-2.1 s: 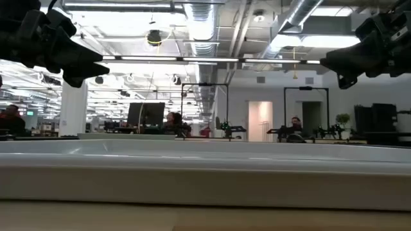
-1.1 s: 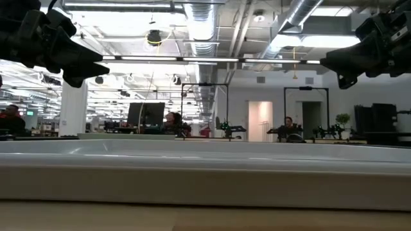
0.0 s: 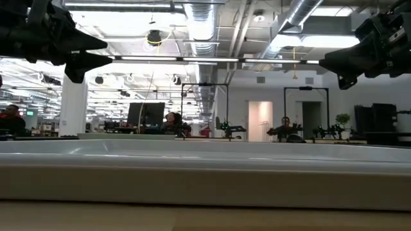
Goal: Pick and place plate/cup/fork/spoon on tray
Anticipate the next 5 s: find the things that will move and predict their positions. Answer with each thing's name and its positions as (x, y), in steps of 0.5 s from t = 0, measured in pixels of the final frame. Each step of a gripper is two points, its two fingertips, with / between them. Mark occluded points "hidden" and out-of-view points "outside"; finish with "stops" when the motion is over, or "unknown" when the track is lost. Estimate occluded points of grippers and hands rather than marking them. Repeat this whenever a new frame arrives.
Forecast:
robot's left gripper: (112, 60)/(107, 46) (112, 44)/(106, 23) (120, 3)/outside outside outside outside outside outside outside outside (76, 78)/(76, 78)
robot's right gripper: (326, 60)/(320, 67) (326, 38)/(320, 49) (322, 42)/(318, 53) (322, 49)/(317, 60) (322, 56)/(318, 66) (322, 60)/(318, 70) stops

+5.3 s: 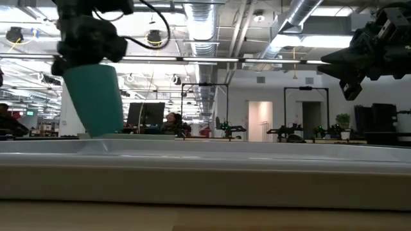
teal cup: (96, 99) (108, 110) (121, 120) (128, 117) (128, 118) (133, 118) (131, 118) stops
robot's left gripper: (88, 97)/(88, 97) (118, 98)/(118, 98) (120, 113)/(120, 113) (127, 109)/(127, 109) (128, 110)/(128, 110) (133, 110)/(133, 110) (131, 110)/(131, 110) (130, 110)/(130, 110) (131, 110)/(131, 109) (135, 106)/(136, 104) (148, 89)/(150, 86)

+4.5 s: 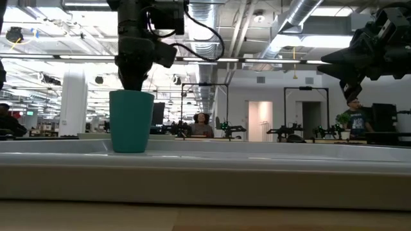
pale green plate: (127, 138) (127, 138) (127, 138) (127, 138) (127, 138) (127, 138) (127, 138) (128, 137) (137, 134) (145, 131) (154, 124)
robot's left gripper: (135, 106)/(136, 104) (148, 89)/(150, 86) (139, 71)/(141, 71) (129, 74)/(132, 77) (123, 97)/(128, 99) (112, 113)/(123, 116) (110, 117)/(121, 119) (110, 133)/(121, 135) (110, 138)/(115, 139) (113, 140)/(113, 140) (129, 111)/(129, 111)

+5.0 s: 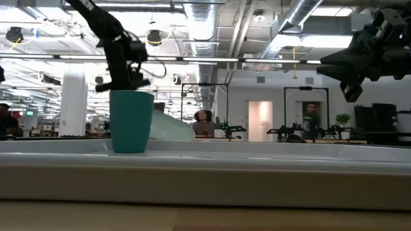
pale green plate: (154, 124) (184, 62) hidden hidden hidden (78, 10) (70, 36) (82, 38) (87, 43) (91, 56) (97, 85)
robot's left gripper: (129, 111)/(129, 111) (154, 62)/(154, 62) outside outside (69, 6)/(69, 6) (26, 33)/(26, 33) (19, 65)/(19, 65) (45, 74)/(45, 74) (58, 83)/(58, 83) (64, 94)/(64, 94) (74, 106)/(74, 106)

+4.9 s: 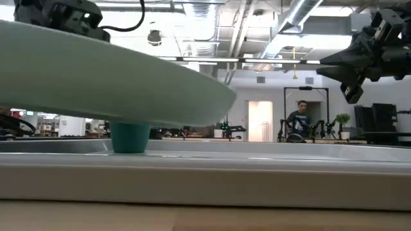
pale green plate: (96, 78) (100, 114) (109, 130) (112, 134) (112, 139) stops
robot's left gripper: (71, 102)/(71, 102) (84, 112)/(84, 112) (91, 119)/(91, 119) (92, 129)/(92, 129) (85, 133)/(94, 128) (76, 113)/(87, 103) (96, 77)/(108, 60) (145, 60)/(154, 48) (153, 76)/(163, 68) stops
robot's right gripper: (320, 66)/(318, 76) (320, 66)/(318, 76) (320, 65)/(318, 76) (320, 66)/(318, 77) (320, 66)/(318, 77) (320, 60)/(317, 71) (321, 28)/(317, 40) (304, 69)/(304, 80) (283, 81)/(288, 89) (241, 103)/(248, 106) (213, 128)/(221, 128)

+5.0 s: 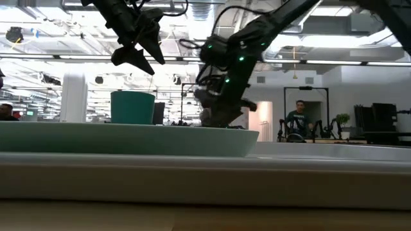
orange utensil: hidden hidden hidden (230, 91) (245, 46) hidden hidden hidden hidden hidden hidden
robot's left gripper: (154, 74)/(163, 65) (154, 74)/(163, 65) (154, 74)/(163, 65) (155, 73)/(163, 65) (196, 22)/(200, 7) (220, 9)/outside outside outside outside outside (234, 2)/(234, 2)
robot's right gripper: (213, 128)/(221, 128) (210, 147)/(218, 147) (215, 146)/(216, 146) (220, 99)/(220, 99) outside outside outside outside outside outside outside

